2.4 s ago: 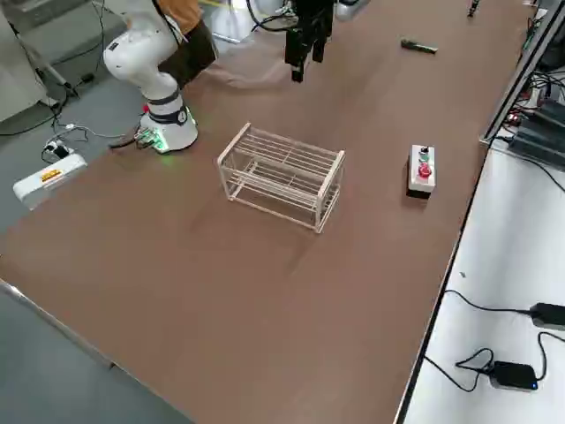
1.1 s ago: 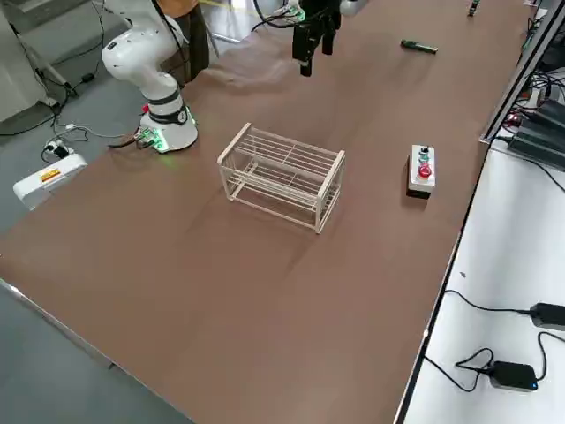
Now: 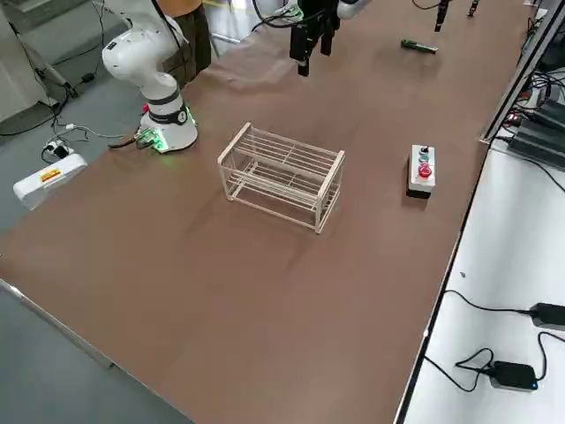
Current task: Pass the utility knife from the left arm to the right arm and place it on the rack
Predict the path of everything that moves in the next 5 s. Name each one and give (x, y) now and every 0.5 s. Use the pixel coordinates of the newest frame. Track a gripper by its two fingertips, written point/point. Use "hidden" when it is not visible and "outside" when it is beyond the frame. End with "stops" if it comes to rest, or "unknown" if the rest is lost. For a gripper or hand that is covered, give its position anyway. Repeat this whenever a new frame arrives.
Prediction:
green utility knife: (419, 47) (419, 47) (419, 47) (419, 47) (419, 47) (419, 47) (421, 44) (426, 35) (431, 27) (429, 17) (426, 6)
left gripper: (303, 75)/(325, 54) (309, 71)/(331, 50) (308, 74)/(330, 53) (305, 76)/(328, 55) (305, 75)/(328, 54) (305, 75)/(328, 53) (307, 73)/(328, 52) (311, 71)/(328, 49) (314, 69)/(328, 46) (335, 53)/(335, 32) (359, 33)/(343, 15)
right gripper: (437, 31)/(442, 19) (427, 42)/(433, 30) (424, 48)/(429, 37) (423, 51)/(427, 41) (423, 51)/(426, 43) (424, 51)/(426, 44) (426, 48)/(428, 42) (431, 40)/(433, 34) (436, 32)/(439, 25) (436, 21)/(438, 15) (435, 11)/(437, 4)

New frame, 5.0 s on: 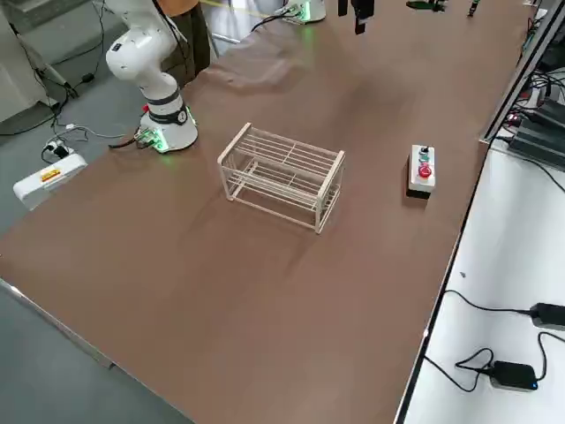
left gripper: (359, 33)/(343, 15) (382, 18)/(356, 5) outside outside outside outside outside outside outside outside outside

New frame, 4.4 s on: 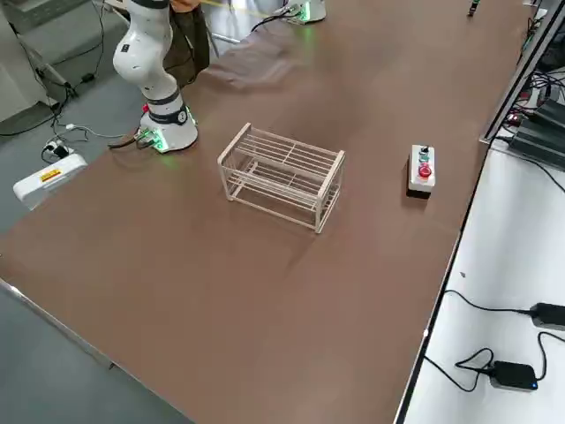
green utility knife: hidden hidden hidden hidden hidden hidden (339, 85) (313, 119) (298, 141) (298, 144) (297, 147)
left gripper: outside outside outside outside outside outside (322, 83)/(328, 76) (297, 117)/(303, 110) (281, 139)/(289, 132) (281, 143)/(288, 136) (281, 143)/(289, 135)

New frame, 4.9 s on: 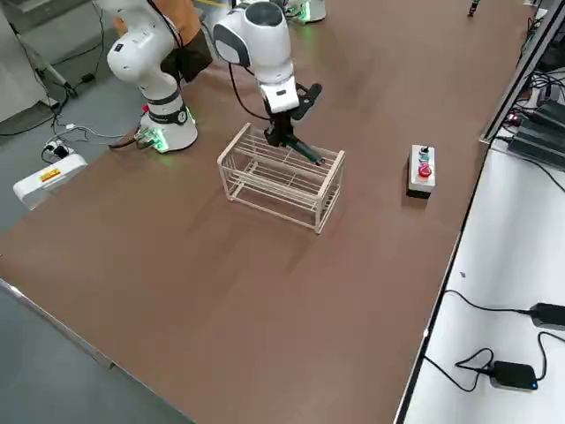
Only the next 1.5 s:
green utility knife: (298, 147) (295, 150) (293, 154) (290, 158)
left gripper: (281, 146)/(288, 139) (284, 132)/(294, 120) (288, 119)/(300, 101) (291, 105)/(306, 82)

